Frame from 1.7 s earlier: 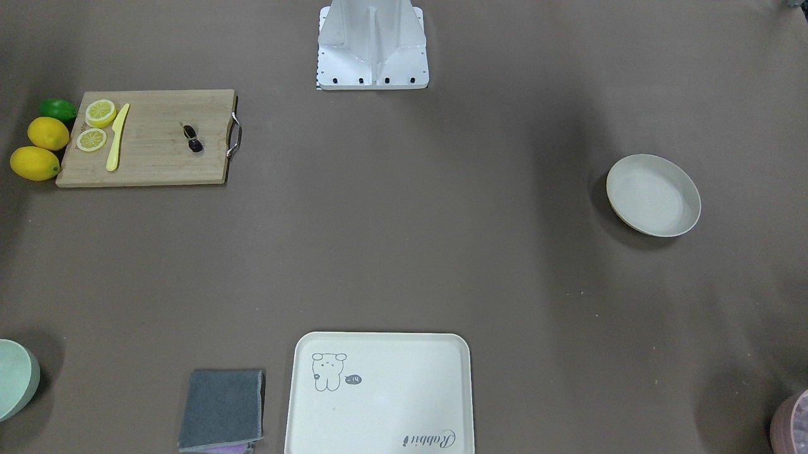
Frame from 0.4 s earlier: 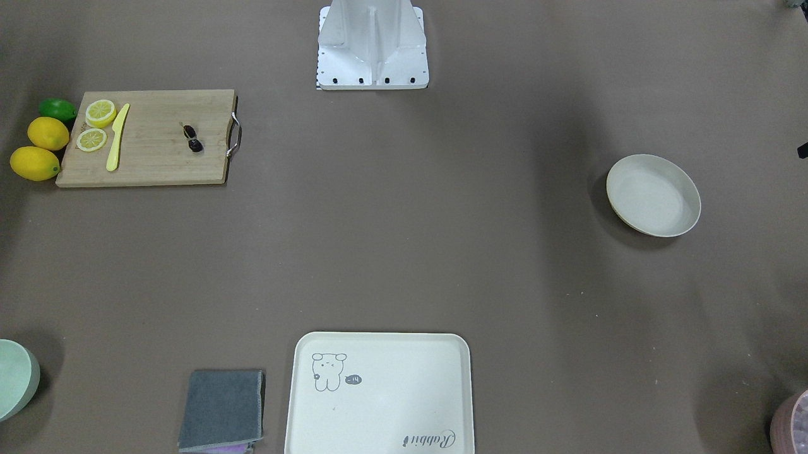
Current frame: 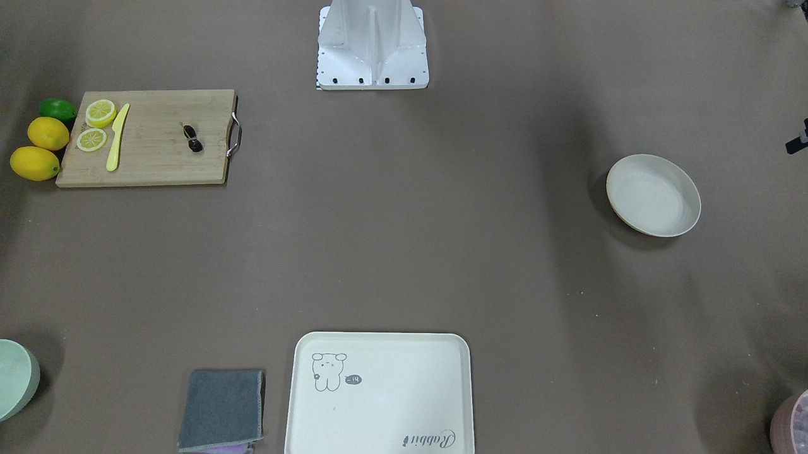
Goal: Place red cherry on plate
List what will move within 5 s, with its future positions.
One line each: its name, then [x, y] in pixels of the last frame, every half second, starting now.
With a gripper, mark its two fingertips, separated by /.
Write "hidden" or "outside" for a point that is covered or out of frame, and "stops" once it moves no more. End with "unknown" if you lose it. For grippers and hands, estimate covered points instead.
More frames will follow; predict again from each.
round cream plate: [653, 195] [653, 195] [653, 195] [653, 195] [653, 194] [653, 190] [649, 187] [626, 191] [603, 194] [516, 195] [448, 195]
robot's left gripper: outside/[788, 151] [803, 188]/[770, 172] [749, 210]/[715, 199] [725, 216]/[692, 205] [715, 215]/[685, 204] [700, 205]/[690, 201] [696, 198]/[694, 197] [681, 192]/[680, 191] [658, 200]/[657, 199] [582, 194]/[581, 194] [498, 186]/[496, 186]

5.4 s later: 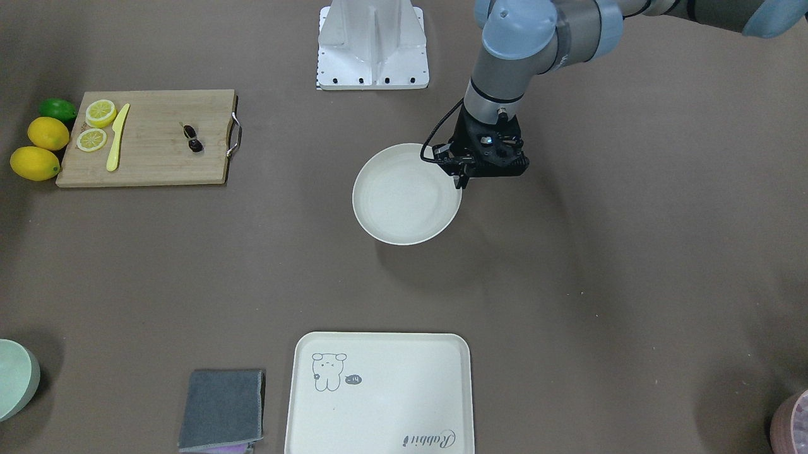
round cream plate: [407, 194] [392, 210] [385, 218] stops
robot's left gripper: [460, 186]/[459, 186] [440, 205]/[438, 205] [432, 212]/[431, 212] [451, 206]/[419, 203] [534, 189]/[492, 184] [692, 167]/[649, 153] [800, 149]/[756, 135] outside outside outside outside

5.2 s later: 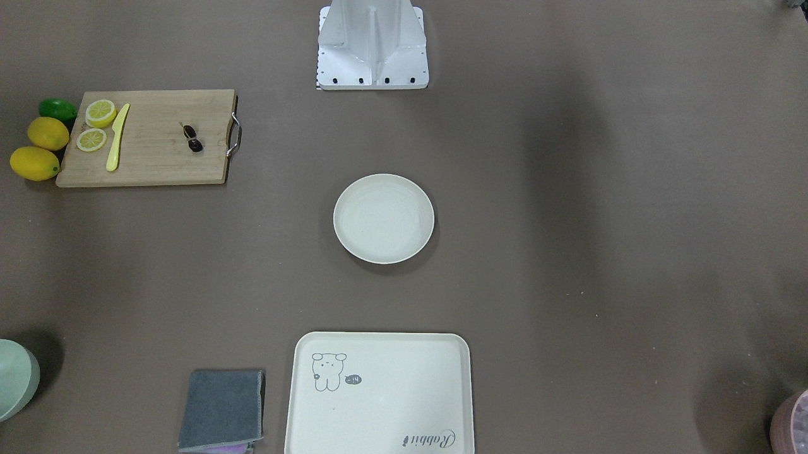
dark red cherry pair: [192, 137] [192, 137] [192, 137] [192, 137] [192, 137] [192, 137] [191, 136] [188, 132] [172, 95] [200, 96] [252, 122]
robot's right gripper: outside [76, 98]/[14, 108] [174, 107]/[119, 114] [197, 111]/[147, 119] [198, 134]/[153, 143] [207, 134]/[171, 141] [196, 137]/[189, 138] [190, 131]/[189, 131] [159, 78]/[158, 78] [188, 81]/[186, 81] [271, 111]/[269, 111]

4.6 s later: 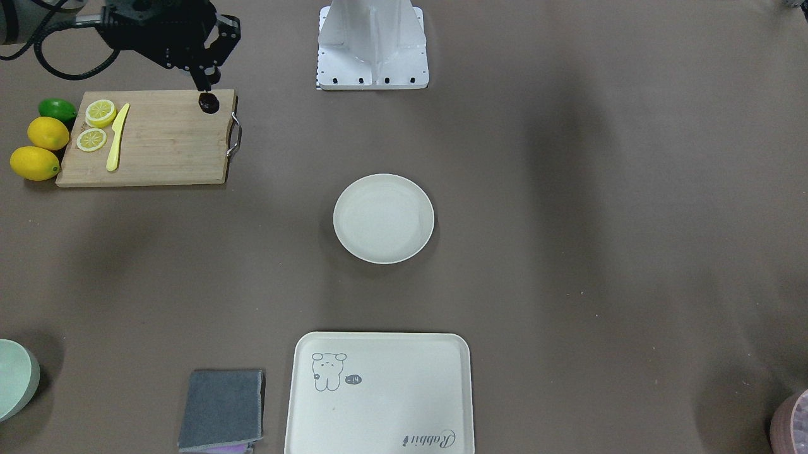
dark red cherry pair: [207, 96] [268, 131] [330, 166] [386, 199] [390, 222] stops
robot's right gripper: [208, 88]/[206, 88] [302, 122]/[300, 122] [368, 153]/[367, 153] [386, 195]/[385, 195] [391, 219]/[389, 219] [386, 223]/[384, 224] [402, 219]/[379, 221] [365, 180]/[311, 183] [185, 196]/[116, 207] outside outside

